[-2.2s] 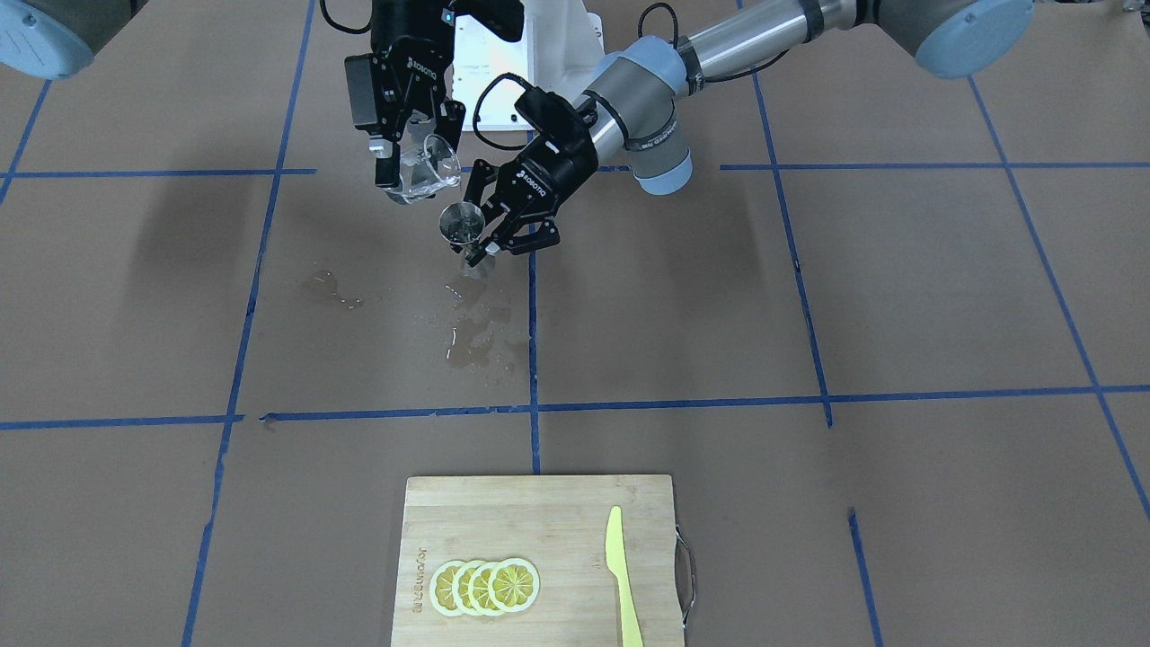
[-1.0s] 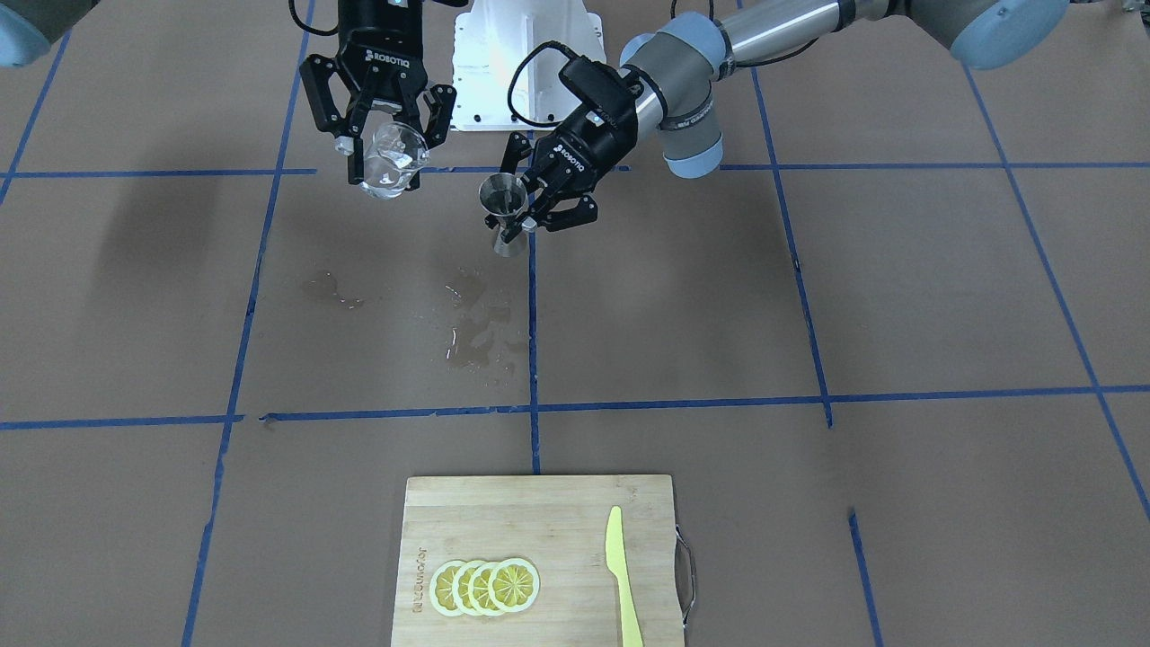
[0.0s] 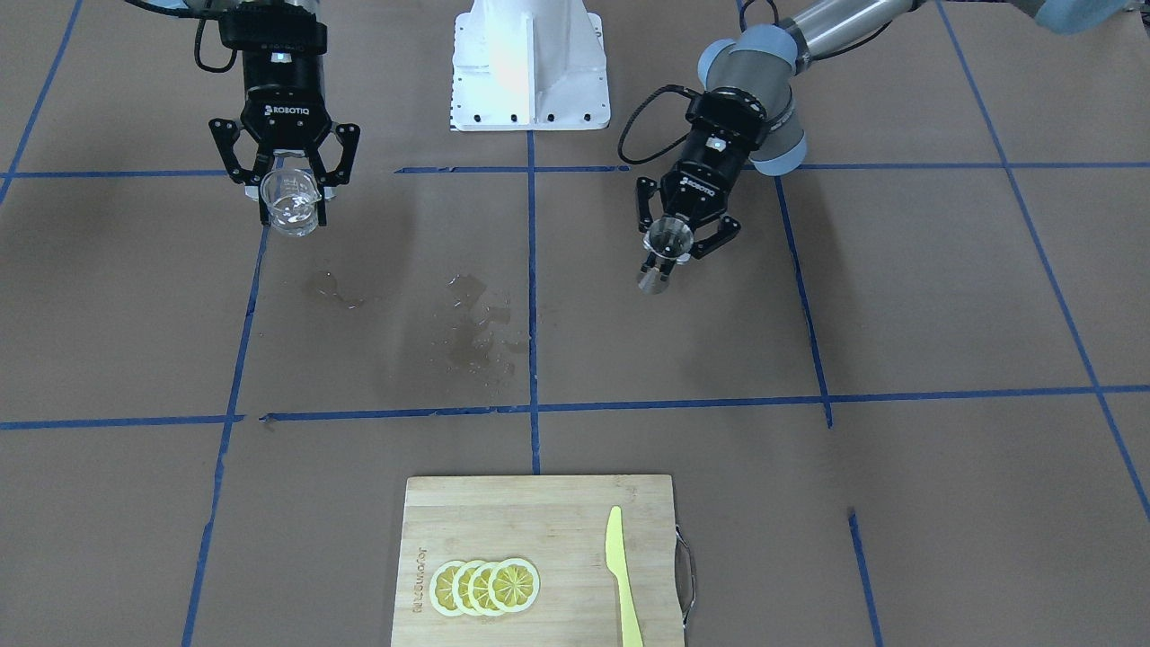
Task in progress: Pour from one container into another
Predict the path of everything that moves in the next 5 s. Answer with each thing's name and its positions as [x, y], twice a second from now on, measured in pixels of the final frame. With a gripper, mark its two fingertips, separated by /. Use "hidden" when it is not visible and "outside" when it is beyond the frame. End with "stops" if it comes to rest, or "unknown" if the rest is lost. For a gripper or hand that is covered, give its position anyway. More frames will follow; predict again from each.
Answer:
clear glass measuring cup: [291, 198] [285, 214] [278, 228] [274, 231] [274, 231] [274, 229] [275, 228] [276, 225] [279, 230] [281, 236] [279, 253]
steel double-cone jigger: [663, 252] [769, 269] [869, 286] [891, 293] [896, 294] [892, 292] [888, 290] stops
robot's left gripper: [660, 279]/[644, 272] [788, 284]/[773, 279] [864, 307]/[851, 304] [888, 312]/[875, 310] [897, 313]/[884, 312] [890, 311]/[877, 309] [886, 309]/[872, 307] [899, 303]/[852, 298] [917, 285]/[861, 278] [923, 261]/[870, 249] [945, 243]/[894, 227]
robot's right gripper: [320, 225]/[271, 225] [310, 240]/[262, 242] [309, 252]/[262, 254] [303, 254]/[257, 256] [302, 254]/[255, 256] [303, 253]/[256, 255] [306, 251]/[259, 254] [308, 249]/[261, 252] [309, 252]/[262, 254] [312, 258]/[266, 261] [308, 266]/[264, 268]

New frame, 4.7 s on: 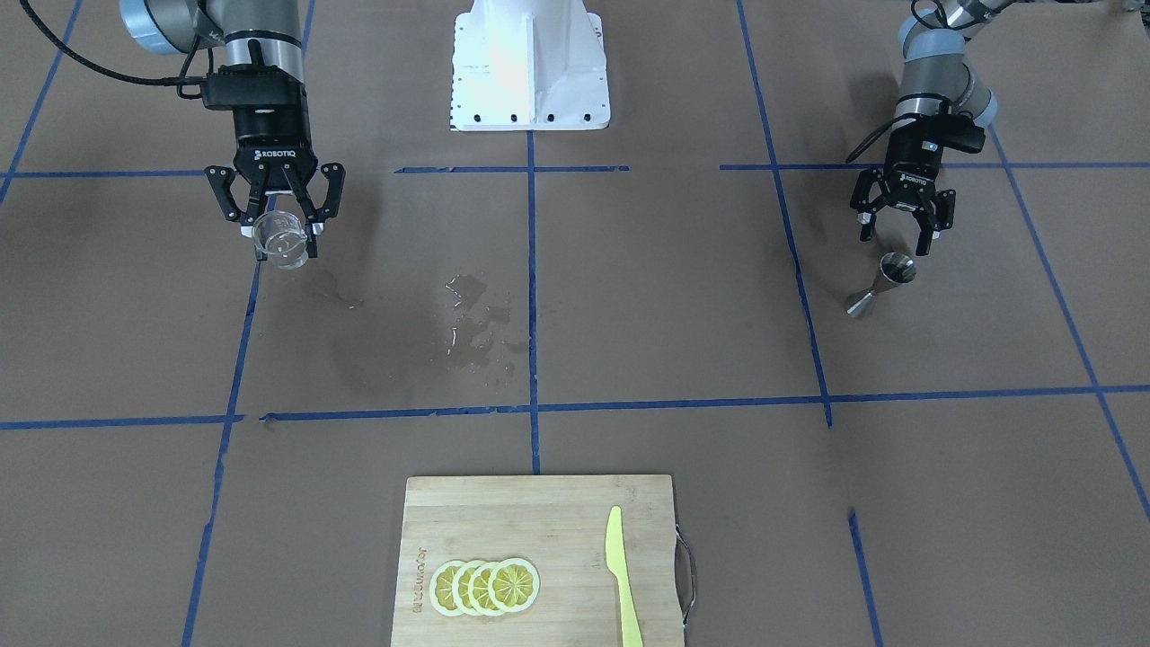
clear glass measuring cup: [282, 239] [277, 262] [271, 284] [274, 287] [269, 287] [261, 286] stops
robot's left gripper: [920, 256]/[868, 242] [963, 234]/[912, 217] [972, 223]/[923, 201] [969, 223]/[920, 200] [966, 224]/[917, 200] [963, 224]/[914, 201] [962, 224]/[913, 200] [961, 224]/[912, 200] [960, 224]/[911, 200] [975, 227]/[924, 203] [1021, 237]/[966, 212]
robot's right gripper: [312, 259]/[267, 262] [303, 273]/[261, 275] [297, 305]/[258, 306] [296, 312]/[258, 314] [296, 303]/[260, 305] [287, 302]/[252, 304] [284, 304]/[249, 306] [293, 296]/[243, 300] [293, 256]/[228, 263] [240, 226]/[175, 236] [187, 221]/[122, 234]

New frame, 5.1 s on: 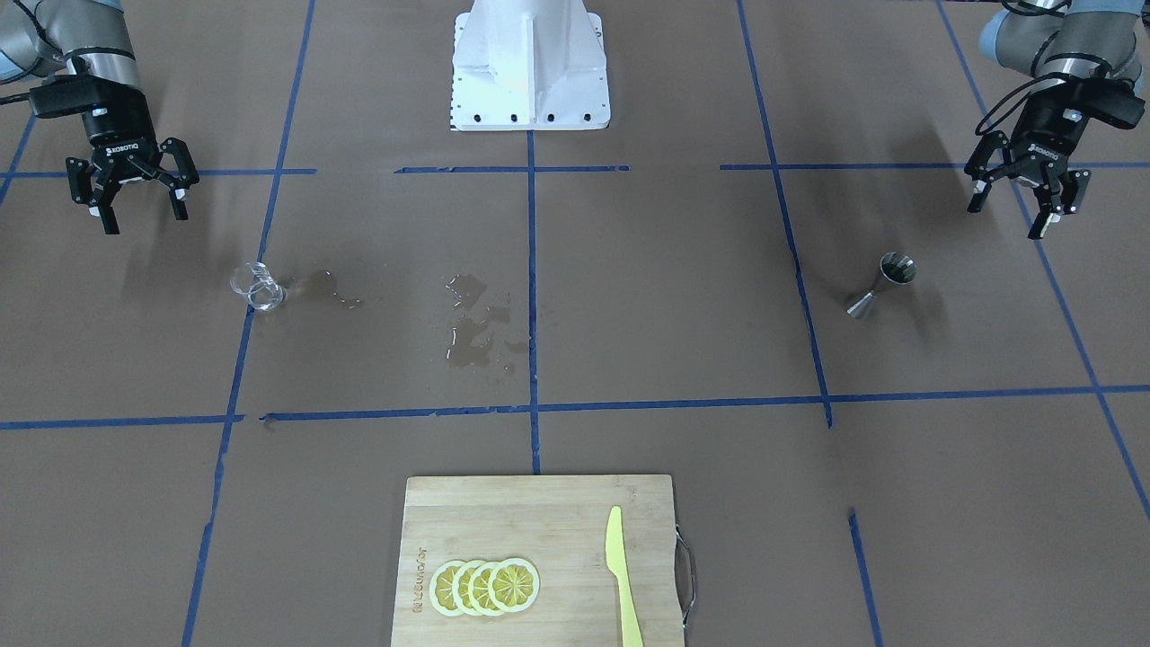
robot's left gripper: [1032, 240]/[975, 215] [1066, 276]/[1002, 253] [1095, 303]/[1031, 278] [1097, 301]/[1038, 275] [1120, 288]/[1057, 264] outside/[1091, 249] outside/[1139, 228] outside outside outside outside
robot's right gripper: [180, 223]/[115, 236] [136, 262]/[65, 275] [67, 321]/outside outside outside outside outside stops

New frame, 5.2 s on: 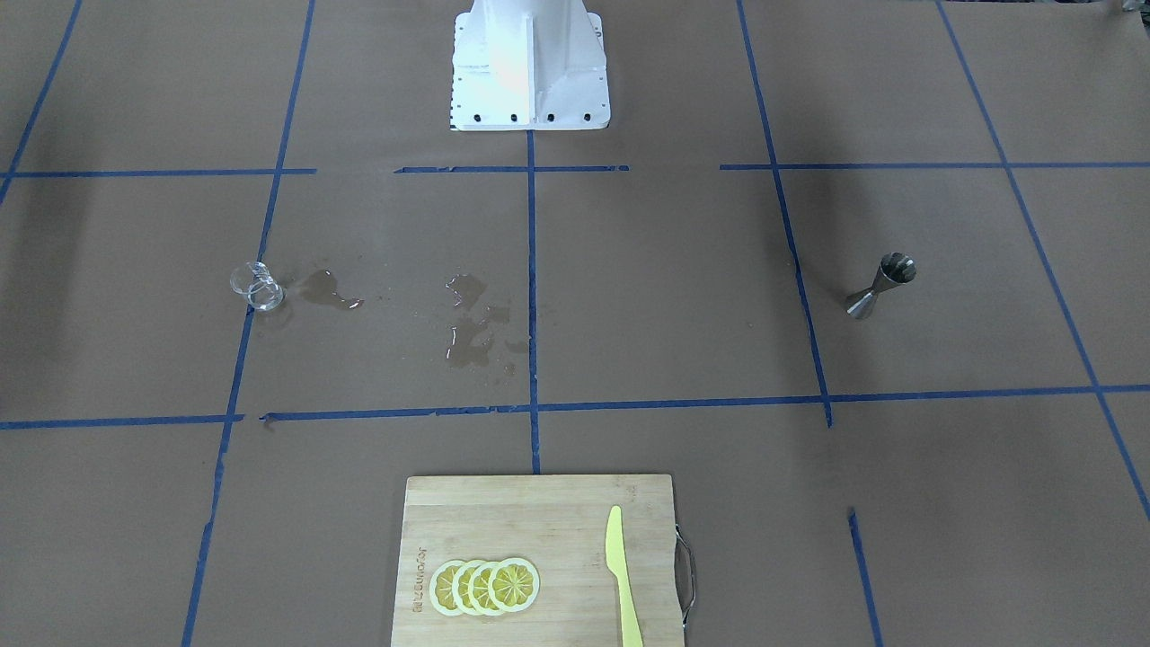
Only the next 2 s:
robot's left gripper: outside outside outside outside outside/[1148, 168]

